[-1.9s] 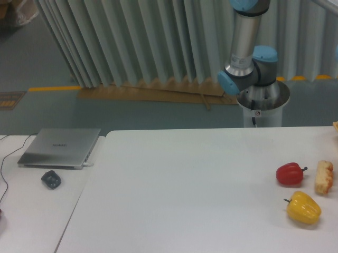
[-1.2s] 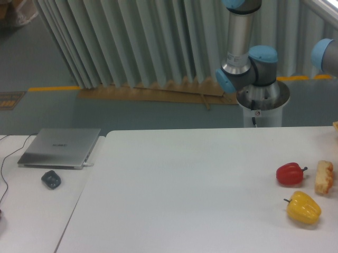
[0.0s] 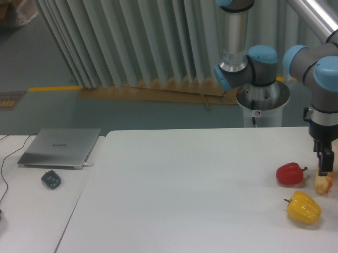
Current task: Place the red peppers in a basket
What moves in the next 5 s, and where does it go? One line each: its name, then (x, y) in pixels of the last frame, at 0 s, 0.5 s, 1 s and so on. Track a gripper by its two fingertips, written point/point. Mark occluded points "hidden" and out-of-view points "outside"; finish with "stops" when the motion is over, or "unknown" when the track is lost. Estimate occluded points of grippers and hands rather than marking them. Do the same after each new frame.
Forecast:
gripper: (324, 176)/(318, 153) (320, 177)/(316, 154) (323, 177)/(319, 154) (319, 176)/(315, 153) (305, 174)/(304, 151) (294, 175)/(294, 153) (294, 178)/(294, 155) (296, 181)/(296, 158) (292, 182)/(293, 159) (289, 184)/(290, 160) (289, 182)/(290, 164)

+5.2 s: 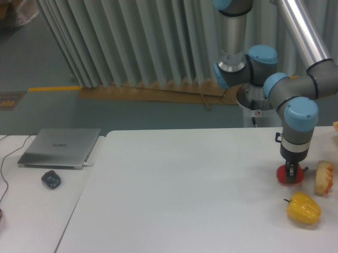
red bell pepper: (290, 173) (291, 173) (293, 169) (301, 162) (320, 157) (336, 147) hidden hidden hidden hidden hidden
gripper: (289, 182)/(290, 164) (289, 180)/(290, 166) (292, 177)/(292, 162) (298, 169)/(298, 156) (320, 164)/(320, 151) (336, 153)/(336, 141) outside outside outside outside outside

